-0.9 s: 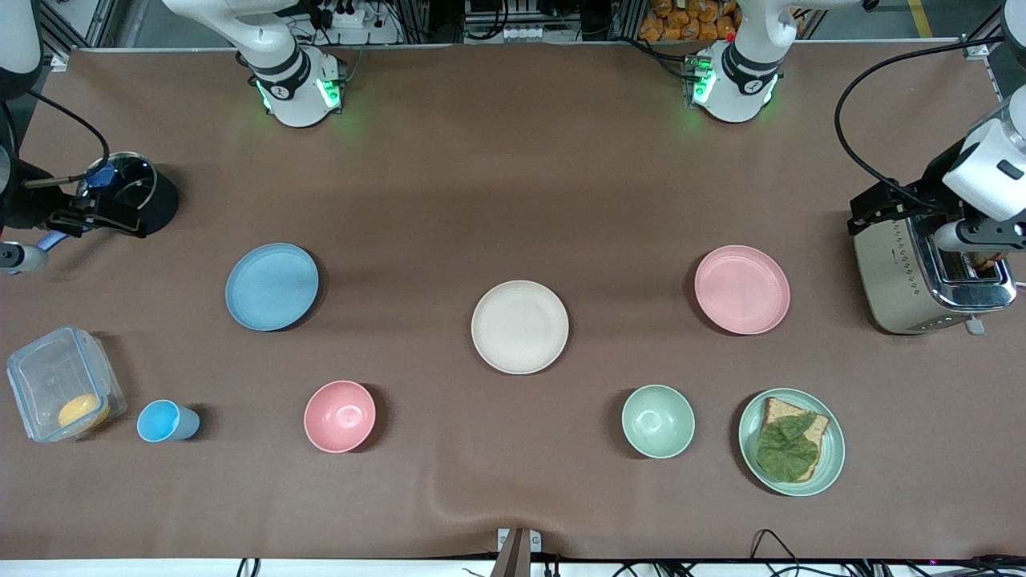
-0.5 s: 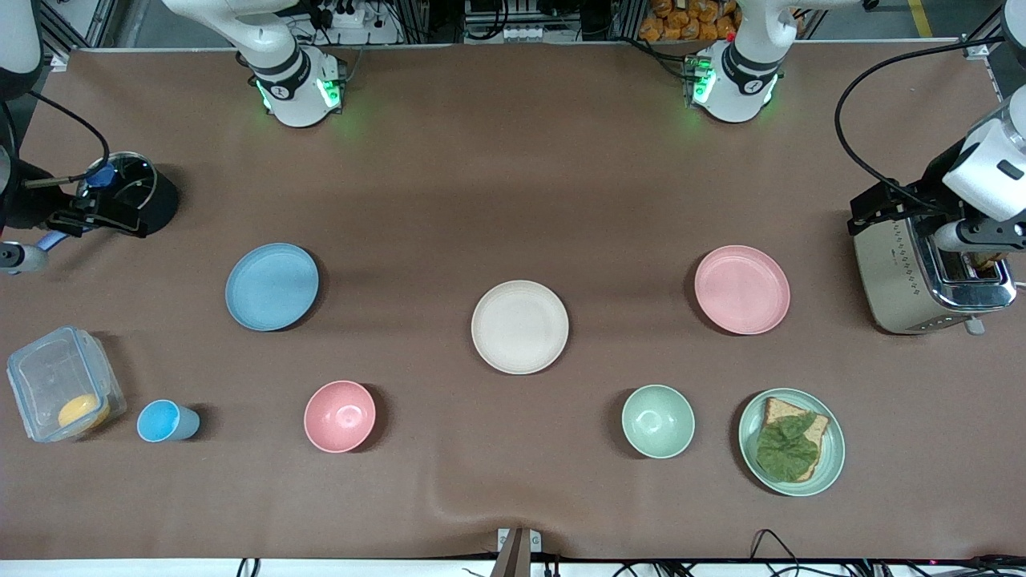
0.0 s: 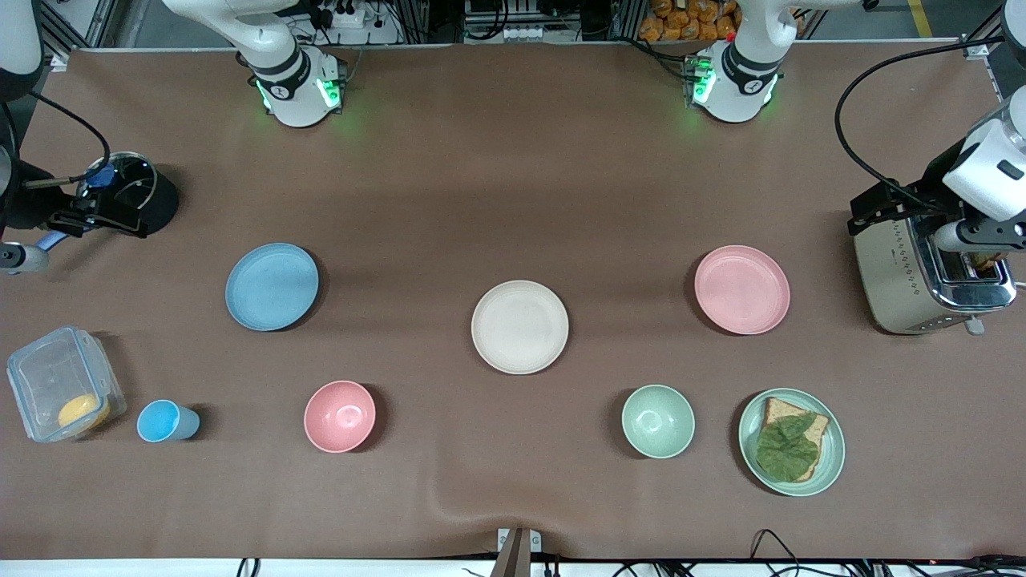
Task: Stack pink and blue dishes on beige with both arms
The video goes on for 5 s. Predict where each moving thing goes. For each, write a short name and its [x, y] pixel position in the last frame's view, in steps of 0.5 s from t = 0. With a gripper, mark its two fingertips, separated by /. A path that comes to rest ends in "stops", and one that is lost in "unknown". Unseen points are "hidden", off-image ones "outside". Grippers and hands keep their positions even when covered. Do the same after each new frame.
blue plate: [273, 287] [273, 287] [273, 287] [273, 287] [273, 288] [274, 291] [272, 290] [272, 287] [275, 275] [283, 272] [308, 270]
pink plate: [742, 290] [742, 290] [742, 290] [742, 290] [740, 290] [737, 290] [733, 293] [697, 304] [605, 321] [540, 339] [523, 339]
robot's left gripper: [852, 231]/[914, 233] [850, 231]/[913, 233] [804, 269]/[858, 269] [775, 303]/[820, 306] [769, 297]/[807, 301] [763, 294]/[784, 297] [775, 299]/[777, 300] [748, 310]/[750, 311] [648, 319]/[651, 320] [579, 337]/[581, 337] [565, 335]/[567, 335]
robot's right gripper: [85, 232]/[144, 232] [120, 255]/[174, 249] [119, 282]/[164, 274] [173, 305]/[210, 293] [203, 311]/[233, 299] [223, 306]/[237, 300] [231, 303]/[232, 302] [225, 301]/[226, 301] [227, 287]/[228, 286] [229, 286]/[230, 285] [260, 283]/[261, 282]

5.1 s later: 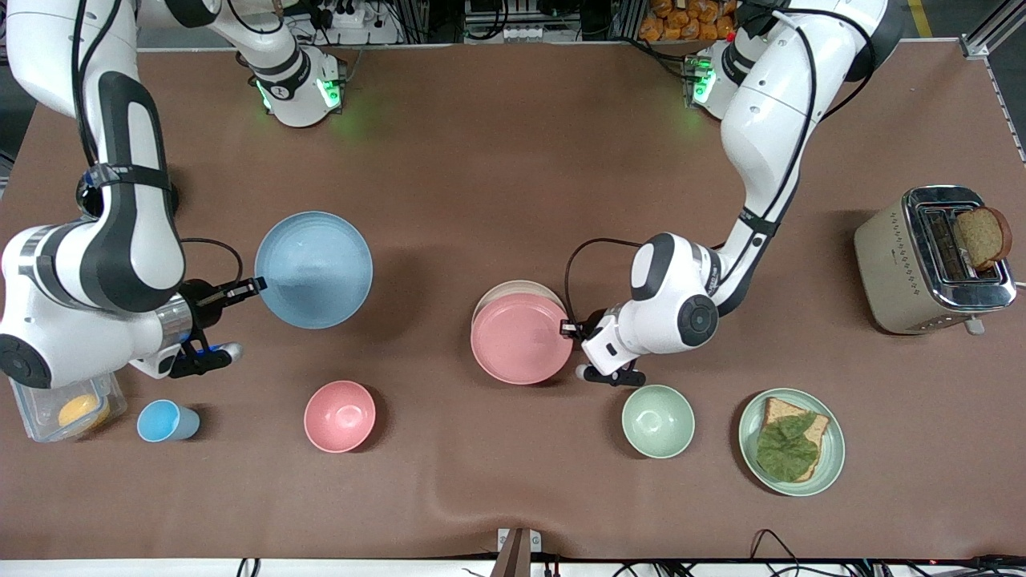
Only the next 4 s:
blue plate: [314, 269] [373, 279] [433, 289] [496, 302] [531, 316] [532, 326] stops
robot's left gripper: [562, 333]/[564, 333] [553, 325]/[563, 326] [585, 341]/[627, 349] [660, 363]/[710, 373] [777, 356]/[835, 357] [858, 282]/[921, 275] [836, 234]/[901, 232] stops
robot's right gripper: [262, 282]/[263, 282] [281, 282]/[283, 282] [359, 292]/[360, 292] [450, 298]/[452, 298] [481, 313]/[483, 313] [479, 320]/[496, 320] [426, 328]/[468, 328] [265, 332]/[315, 331] [118, 307]/[174, 307]

